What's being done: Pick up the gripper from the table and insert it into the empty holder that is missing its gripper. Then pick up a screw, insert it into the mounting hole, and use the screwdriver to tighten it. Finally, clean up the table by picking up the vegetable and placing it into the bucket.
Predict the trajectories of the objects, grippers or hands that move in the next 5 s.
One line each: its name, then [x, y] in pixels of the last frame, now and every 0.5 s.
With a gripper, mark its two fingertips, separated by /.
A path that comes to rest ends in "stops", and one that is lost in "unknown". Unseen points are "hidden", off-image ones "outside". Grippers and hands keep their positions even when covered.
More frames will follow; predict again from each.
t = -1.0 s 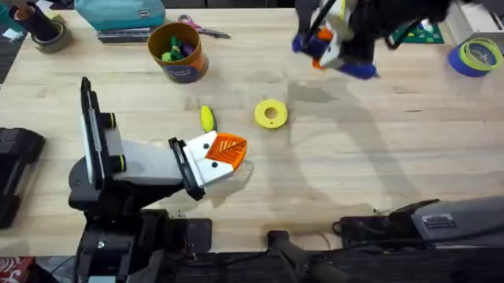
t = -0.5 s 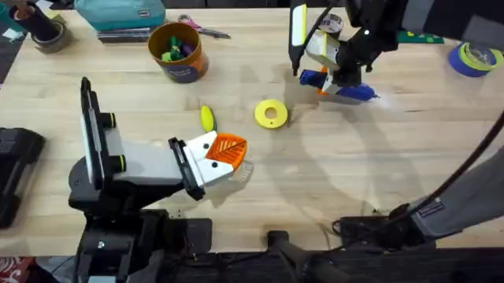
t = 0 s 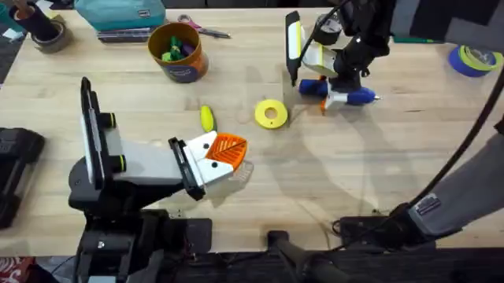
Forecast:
yellow and green toy corn: [208, 121] [208, 121] [208, 121] [208, 121] [208, 121] [208, 121] [208, 121] [209, 121] [199, 102] [174, 57] [149, 11]
left gripper: [246, 140]/[247, 142] [240, 130]/[253, 155] [224, 103]/[253, 143] [186, 78]/[227, 98] [153, 78]/[202, 80] [159, 91]/[206, 91] [183, 113]/[227, 105] [192, 123]/[224, 115] [191, 101]/[207, 98] [165, 53]/[182, 50] [140, 5]/[157, 2]
right gripper: [323, 112]/[323, 79] [325, 102]/[328, 65] [338, 48]/[360, 12] [387, 59]/[444, 31] [380, 111]/[435, 90] [377, 113]/[431, 94] stops

